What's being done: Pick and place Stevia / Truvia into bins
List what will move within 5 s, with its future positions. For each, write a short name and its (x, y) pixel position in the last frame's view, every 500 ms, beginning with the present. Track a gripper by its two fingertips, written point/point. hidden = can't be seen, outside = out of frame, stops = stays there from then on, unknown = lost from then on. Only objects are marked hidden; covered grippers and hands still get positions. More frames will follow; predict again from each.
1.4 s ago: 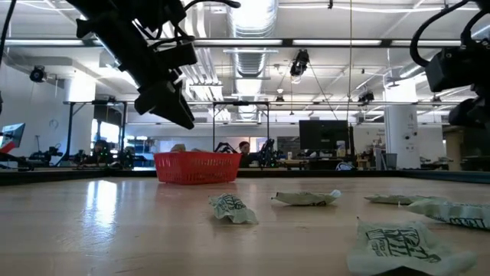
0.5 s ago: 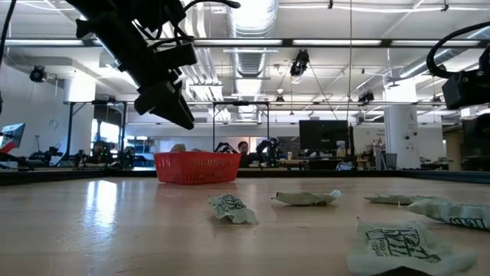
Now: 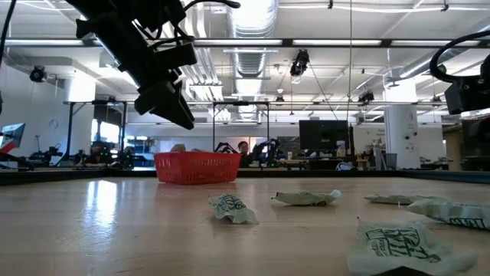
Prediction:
green sweetener packet: hidden hidden hidden (298, 71) (255, 103) (220, 129) hidden hidden hidden hidden hidden
robot's left gripper: (191, 121)/(191, 127) (191, 121)/(191, 127) (181, 125)/(180, 131) (166, 111)/(166, 116) (164, 101)/(164, 104) (164, 109)/(164, 112) (165, 110)/(165, 113) (181, 114)/(181, 116) (214, 152)/(206, 149) (231, 153)/(212, 147) (240, 173)/(213, 174)
robot's right gripper: outside outside (366, 79)/(366, 79) (296, 72)/(296, 72) (238, 105)/(238, 105) (214, 129)/(214, 129) (212, 135)/(212, 136) (252, 108)/(246, 113) (319, 90)/(310, 94) (372, 71)/(365, 74) (378, 58)/(371, 60)

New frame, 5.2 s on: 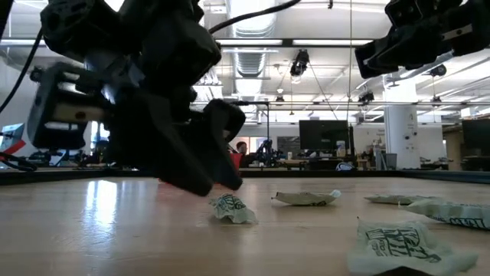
crumpled green sweetener packet: (234, 209) (234, 209) (223, 181) (229, 189) (231, 176) (244, 126) (209, 106) (206, 135) hidden hidden hidden
robot's left gripper: (236, 183)/(211, 185) (234, 192)/(211, 197) (234, 203)/(209, 209) (247, 206)/(225, 212) (238, 206)/(235, 207) (246, 140)/(246, 141) (205, 111)/(205, 111) (198, 134)/(198, 136) (205, 117)/(206, 126) (205, 80)/(206, 87) (189, 82)/(188, 90)
robot's right gripper: (377, 60)/(370, 63) (376, 60)/(370, 62) (376, 60)/(370, 62) (376, 60)/(370, 62) (376, 60)/(370, 62) (376, 60)/(370, 62) (375, 60)/(370, 62) (374, 58)/(368, 60) (370, 78)/(364, 80) (367, 93)/(360, 96) (318, 126)/(310, 128)

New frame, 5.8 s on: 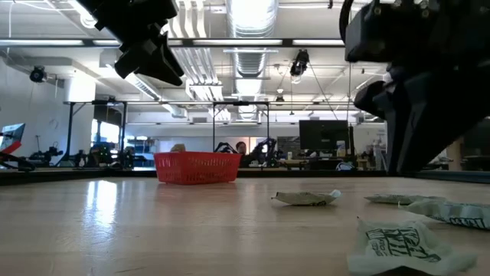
green sweetener packet: (406, 200) (408, 197) (410, 193) (412, 188) (376, 165) (281, 116) (248, 108) (234, 114) hidden hidden hidden
robot's left gripper: (182, 75)/(180, 83) (181, 76)/(180, 83) (181, 76)/(180, 83) (180, 80)/(178, 87) (179, 82)/(177, 89) (179, 82)/(177, 89) (151, 97)/(149, 105) (146, 102)/(146, 107) (152, 101)/(152, 105) stops
robot's right gripper: (404, 172)/(397, 172) (405, 187)/(395, 185) (415, 209)/(397, 202) (417, 205)/(406, 200) (383, 185)/(383, 185) (275, 115)/(275, 115) (225, 108)/(225, 108) (222, 119)/(222, 119) (213, 119)/(213, 119) (202, 132)/(202, 132) (207, 132)/(208, 132)

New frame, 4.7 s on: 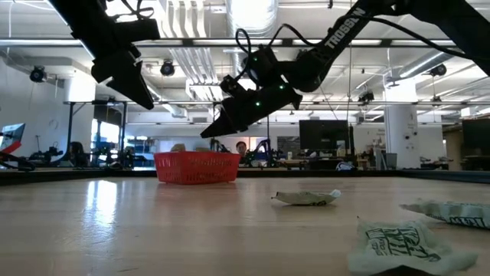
green sweetener packet: (306, 199) (306, 199) (306, 199) (306, 199) (306, 199) (306, 199) (309, 199) (309, 198) (304, 192) (253, 143) (213, 124)
robot's left gripper: (151, 102)/(152, 106) (161, 105)/(159, 107) (223, 96)/(218, 96) (272, 141)/(262, 142) (303, 166)/(294, 170) (304, 178)/(293, 186) (307, 192)/(300, 204) (299, 197)/(295, 205) (291, 195)/(291, 196) (263, 147)/(263, 147) (197, 112)/(197, 112)
robot's right gripper: (202, 134)/(203, 134) (222, 121)/(221, 121) (273, 112)/(269, 114) (330, 89)/(325, 91) (358, 60)/(354, 61) (357, 61)/(354, 63) (357, 61)/(353, 62) (357, 61)/(353, 62) (356, 60)/(353, 62) (356, 60)/(353, 61) (352, 60)/(349, 62)

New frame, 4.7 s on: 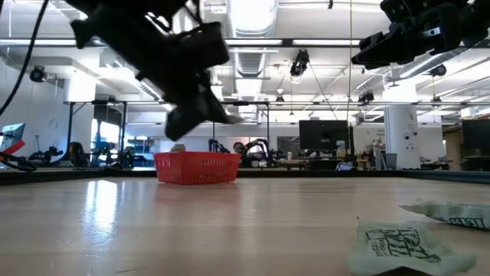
green sweetener packet: (227, 120) (204, 126) (185, 132) hidden hidden hidden hidden hidden hidden hidden hidden
robot's left gripper: (230, 122)/(230, 122) (185, 117)/(185, 118) (182, 131)/(182, 131) (182, 130)/(183, 134) (187, 107)/(187, 112) (179, 96)/(178, 100) (170, 111)/(168, 116) (169, 112)/(167, 117) (167, 115)/(163, 119) stops
robot's right gripper: (356, 60)/(353, 61) (350, 62)/(346, 63) (348, 64)/(345, 65) (348, 64)/(345, 65) (376, 84)/(368, 88) (440, 99)/(429, 106) outside outside outside outside outside

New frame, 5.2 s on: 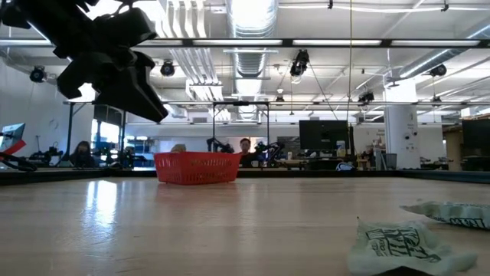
green sweetener packet: hidden hidden hidden hidden (369, 87) hidden hidden (232, 114) (217, 123) hidden hidden
robot's right gripper: outside outside outside outside (345, 92)/(344, 88) (294, 103)/(295, 100) (285, 109)/(286, 106) (232, 110)/(233, 110) (215, 131)/(216, 130) (210, 130)/(212, 130) (232, 130)/(233, 130)

